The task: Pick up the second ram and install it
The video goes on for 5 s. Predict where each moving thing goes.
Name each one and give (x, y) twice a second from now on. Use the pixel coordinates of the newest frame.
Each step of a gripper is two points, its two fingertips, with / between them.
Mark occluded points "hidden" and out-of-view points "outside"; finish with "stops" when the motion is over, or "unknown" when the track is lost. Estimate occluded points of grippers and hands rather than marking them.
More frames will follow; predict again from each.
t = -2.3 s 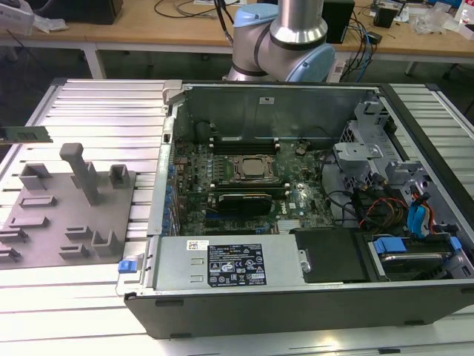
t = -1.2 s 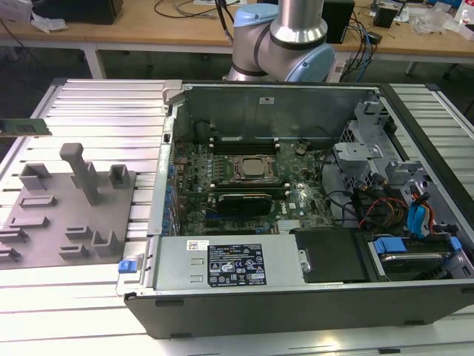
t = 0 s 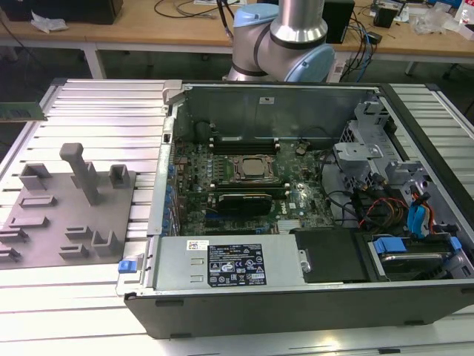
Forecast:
green RAM stick: (0, 112) (0, 108) (0, 107) (0, 107) (8, 107) (17, 107) (28, 107) (41, 107) (55, 107) (67, 107) (79, 106)
black robot gripper: outside outside outside outside outside (18, 109)/(21, 104) (29, 109)/(31, 104) (42, 109)/(44, 104) (55, 109)/(57, 104) (68, 108)/(70, 103) (80, 108)/(81, 103)

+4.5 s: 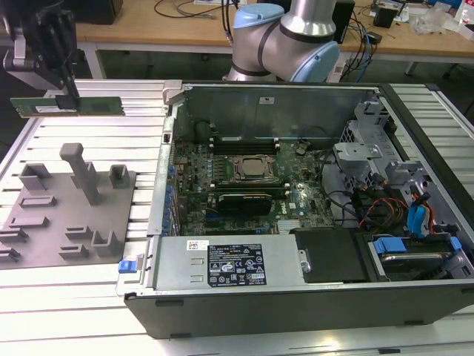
green RAM stick: (67, 107) (79, 106) (90, 106) (99, 106) (108, 105) (117, 105) (128, 105) (139, 105) (148, 105) (164, 105) (181, 105)
black robot gripper: (68, 108)/(70, 103) (80, 108)/(81, 103) (90, 108)/(92, 103) (99, 108)/(100, 103) (108, 108)/(109, 102) (118, 107)/(119, 102) (128, 107)/(129, 102) (139, 107)/(140, 102) (149, 107)/(149, 102) (165, 107)/(165, 102) (182, 107)/(183, 102)

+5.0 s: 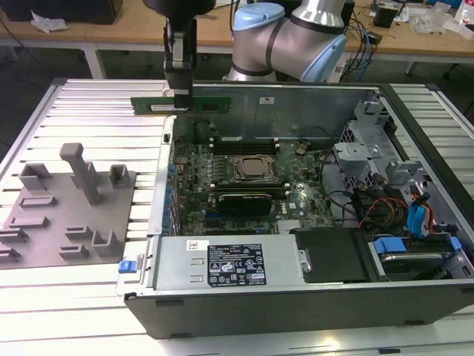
green RAM stick: (181, 105) (193, 105) (202, 106) (210, 106) (218, 106) (227, 106) (239, 107) (249, 107) (258, 108) (263, 110) (265, 113)
black robot gripper: (182, 107)/(183, 102) (194, 107)/(195, 102) (204, 108)/(204, 102) (212, 108)/(212, 102) (220, 108)/(220, 103) (230, 108)/(230, 103) (241, 108)/(241, 103) (252, 108)/(252, 104) (260, 110)/(260, 105) (266, 112)/(266, 107) (267, 115)/(267, 110)

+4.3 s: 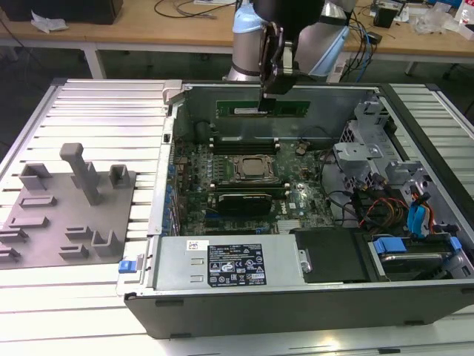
green RAM stick: (263, 109) (264, 112) (266, 115) (267, 118) (269, 121) (270, 123) (272, 125) (274, 128) (276, 130) (278, 132) (279, 134)
black robot gripper: (265, 111)/(265, 106) (267, 114)/(267, 109) (268, 117)/(268, 112) (269, 120)/(269, 115) (271, 123)/(271, 118) (273, 125)/(273, 120) (275, 127)/(275, 122) (276, 129)/(276, 125) (278, 132)/(278, 127) (280, 134)/(280, 130) (281, 135)/(281, 131)

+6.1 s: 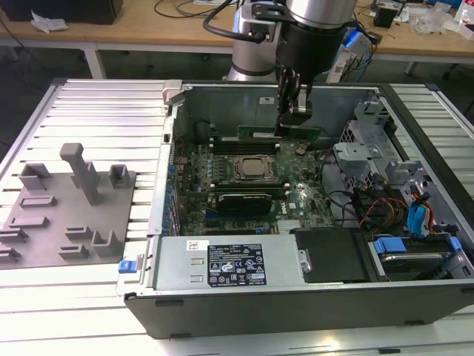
green RAM stick: (278, 134) (276, 135) (275, 138) (274, 143) (273, 145) (273, 147) (272, 148) (272, 150) (272, 152) stops
black robot gripper: (281, 136)/(281, 131) (279, 137)/(279, 133) (277, 140)/(277, 136) (276, 145)/(276, 140) (275, 146)/(275, 142) (275, 148)/(275, 144) (275, 150)/(275, 145) (274, 151)/(274, 147) (274, 153)/(274, 149) stops

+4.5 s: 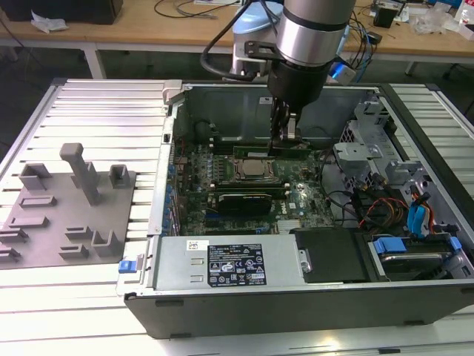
green RAM stick: (272, 154) (271, 155) (271, 157) (271, 158) (271, 159) (270, 161) (270, 162) (270, 164) stops
black robot gripper: (273, 155)/(273, 151) (273, 157)/(273, 152) (273, 158)/(273, 154) (273, 160)/(273, 155) (272, 161)/(272, 157) (272, 162)/(272, 158) (272, 164)/(272, 159) (271, 166)/(271, 161) stops

